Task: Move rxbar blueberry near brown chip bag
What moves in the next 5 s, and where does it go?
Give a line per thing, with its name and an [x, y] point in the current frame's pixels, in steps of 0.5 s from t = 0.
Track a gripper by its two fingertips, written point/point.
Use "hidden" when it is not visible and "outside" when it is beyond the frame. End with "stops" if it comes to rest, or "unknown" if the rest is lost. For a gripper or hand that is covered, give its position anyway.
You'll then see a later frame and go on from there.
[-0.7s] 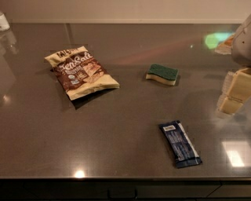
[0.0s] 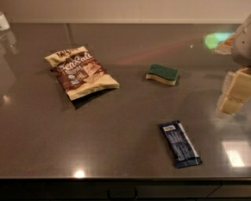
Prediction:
dark blue rxbar blueberry bar: [180, 144] [180, 144] [180, 144] [180, 144] [180, 144] [180, 144] [180, 144] [181, 142] [181, 140] [182, 136] [184, 127]
robot gripper: [221, 115]/[216, 51] [211, 124]/[217, 61] [196, 135]/[215, 78] [183, 146]/[208, 95] [176, 153]/[203, 106] [172, 158]/[199, 115] [167, 163]/[195, 124] [171, 157]/[191, 131] [174, 151]/[187, 137] [176, 145]/[188, 133] [178, 136]/[190, 124]

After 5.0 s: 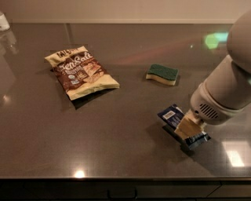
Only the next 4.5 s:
dark blue rxbar blueberry bar: [184, 127] [176, 107] [166, 96] [154, 88] [143, 87] [131, 89] [120, 90] [120, 92] [120, 94] [120, 95]
robot gripper: [178, 136]/[190, 124] [172, 116]/[182, 104] [162, 103]/[172, 92] [151, 96]/[160, 84] [140, 94]/[148, 83] [128, 95]/[137, 84] [117, 96]/[125, 86] [114, 99]/[126, 81] [110, 101]/[127, 77] [108, 103]/[128, 75]

